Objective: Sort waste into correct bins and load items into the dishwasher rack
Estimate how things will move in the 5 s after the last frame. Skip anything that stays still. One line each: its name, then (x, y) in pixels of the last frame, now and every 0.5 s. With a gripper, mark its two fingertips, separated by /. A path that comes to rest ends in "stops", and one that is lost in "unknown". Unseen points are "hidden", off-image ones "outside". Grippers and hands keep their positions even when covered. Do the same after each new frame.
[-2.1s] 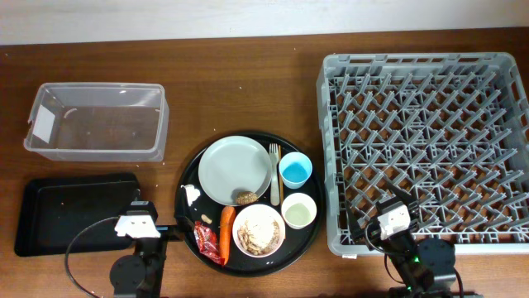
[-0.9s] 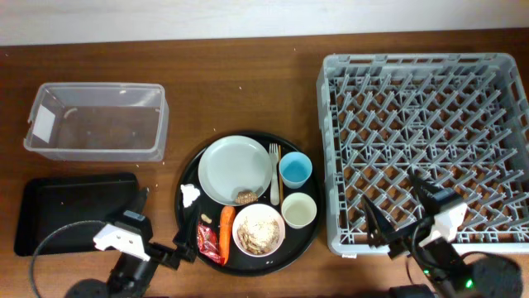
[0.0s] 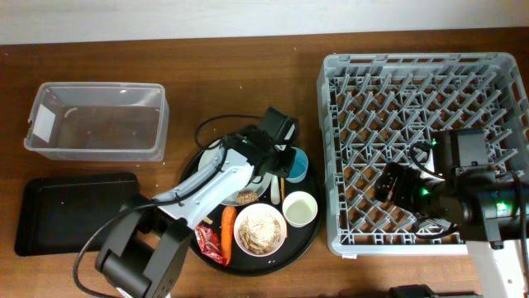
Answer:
blue cup: (293, 166) (276, 147) (365, 168) (476, 187) (454, 204) stops
white cup: (299, 209) (299, 209) (299, 209) (299, 209) (299, 209) (294, 201) (296, 150) (343, 148) (407, 159) (433, 184) (423, 199)
robot's left gripper: (284, 158)/(284, 158) (263, 137)/(263, 137) (274, 134)/(277, 149) (253, 137)/(272, 143) (262, 157)/(290, 173) (285, 192)/(285, 192) (295, 143)/(295, 143) (296, 148)/(296, 149) (225, 134)/(244, 144) (218, 134)/(239, 143) (207, 151)/(230, 157)
robot's right gripper: (378, 183)/(421, 203) (321, 179)/(335, 153) (295, 174)/(304, 153) (464, 190)/(481, 209) (454, 158)/(482, 187) (429, 172)/(465, 193) (308, 176)/(326, 154) (301, 167)/(313, 146) (450, 175)/(479, 192) (416, 185)/(444, 201) (424, 152)/(467, 166)

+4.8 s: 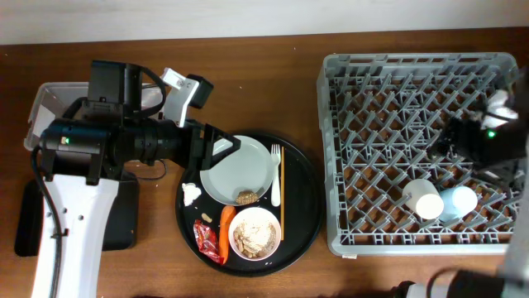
red wrapper: (207, 242) (207, 242) (207, 243) (149, 158) (120, 128) (119, 132) hidden (116, 132) stops
crumpled white tissue: (191, 194) hidden hidden (191, 194) hidden hidden hidden (96, 147) stops
orange carrot: (225, 234) (225, 234) (225, 234) (225, 234) (225, 234) (225, 234) (225, 234) (225, 234) (218, 239) (116, 235) (99, 231)
robot's left gripper: (217, 135)/(239, 144) (161, 182)/(191, 181) (191, 241)/(210, 235) (110, 122)/(110, 122) (177, 184)/(202, 181) (188, 201)/(188, 201) (112, 130)/(149, 119) (211, 212)/(238, 215) (214, 231)/(226, 231) (82, 234)/(84, 227) (154, 178)/(183, 168)
robot's right gripper: (430, 153)/(471, 176) (416, 185)/(467, 190) (381, 203)/(424, 204) stops

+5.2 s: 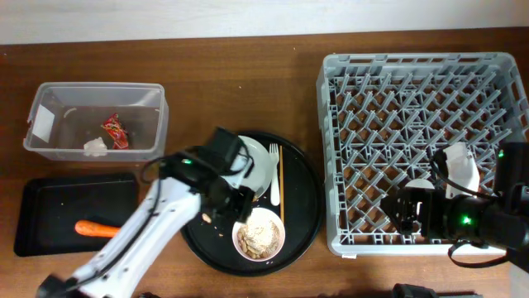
pale pink bowl: (259, 234) (259, 234) (241, 216) (148, 196) (91, 190) (101, 196) (158, 192) (240, 178) (322, 164) (354, 158) (352, 159)
rice and peanut shell scraps: (259, 238) (259, 238) hidden (91, 205) (98, 211) stops
robot's left gripper: (227, 205)/(251, 212) (276, 248)/(289, 259) (272, 246)/(272, 246) (145, 173)/(145, 173) (99, 179)/(99, 179) (109, 187)/(109, 187) (123, 184)/(123, 184) (337, 117)/(337, 117) (371, 149)/(384, 157) (241, 146)/(276, 148) (258, 203)/(269, 213)
robot's right gripper: (383, 203)/(426, 206) (383, 203)/(426, 206) (383, 203)/(426, 206) (383, 203)/(426, 206) (383, 203)/(426, 206) (383, 203)/(426, 206) (382, 203)/(426, 206) (409, 172)/(455, 191) (411, 185)/(459, 206) stops

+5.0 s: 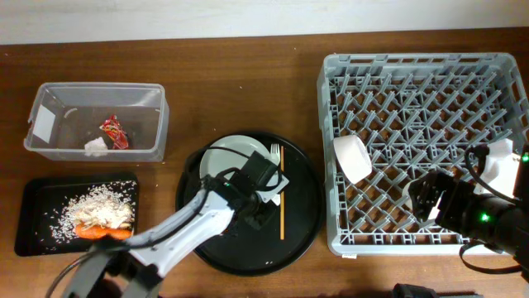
grey plate: (236, 171) (230, 166) (219, 173) (202, 177) (174, 182) (117, 185) (113, 164) (205, 111) (350, 72) (354, 107) (348, 103)
white plastic fork: (275, 175) (269, 167) (259, 164) stops
wooden chopstick: (282, 193) (276, 185) (270, 180) stops
robot's left gripper: (258, 203)/(269, 213) (246, 183)/(259, 193) (249, 196)/(249, 196) (257, 203)/(257, 203) (212, 184)/(212, 184) (158, 160)/(158, 160) (133, 155)/(133, 155) (188, 104)/(188, 104) (369, 108)/(369, 108) (342, 107)/(362, 110) (209, 127)/(247, 118)
robot's right gripper: (412, 187)/(460, 205) (412, 187)/(460, 206) (412, 187)/(460, 206) (412, 187)/(461, 206) (412, 187)/(460, 205) (411, 187)/(461, 205) (411, 187)/(461, 205) (411, 187)/(461, 205) (425, 185)/(475, 211) (425, 185)/(475, 211) (400, 189)/(448, 202)

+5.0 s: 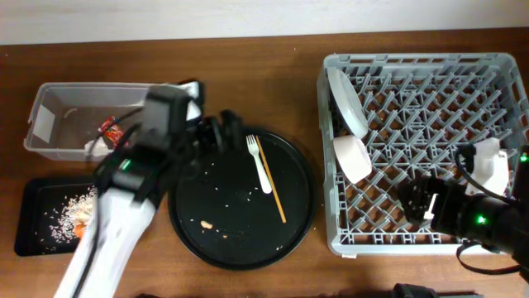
white plastic fork: (259, 164) (259, 164) (259, 165) (260, 168) (262, 165) (339, 137) (385, 129) (380, 143) (376, 154) stops
wooden chopstick: (270, 180) (270, 180) (271, 180) (275, 180) (275, 177) (275, 177) (276, 175) (279, 172) (292, 166) (350, 151) (384, 142)
robot's left gripper: (209, 127)/(247, 118) (99, 214)/(143, 187) stops
robot's right gripper: (400, 189)/(448, 202) (257, 183)/(285, 175) (248, 171)/(259, 167) (248, 153)/(268, 147) (256, 175)/(263, 172) (325, 126)/(332, 125) (377, 151)/(406, 148) (263, 171)/(278, 166) (314, 125)/(315, 125) (378, 123)/(404, 121) (411, 196)/(474, 184)

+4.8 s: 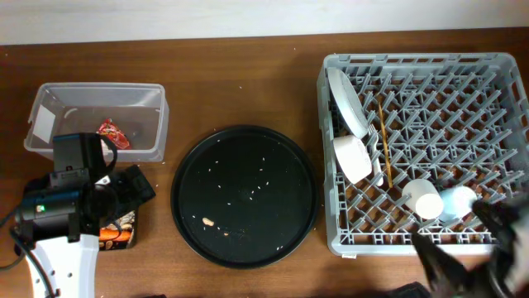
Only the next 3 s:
robot's left gripper: (99, 215)/(142, 187) (99, 215)/(143, 187) (95, 201)/(143, 177) (149, 182)/(194, 189) (153, 187)/(197, 193) (153, 187)/(197, 193) unknown
robot's right gripper: (407, 226)/(466, 197) (356, 187)/(400, 173) (351, 189)/(393, 176) stops

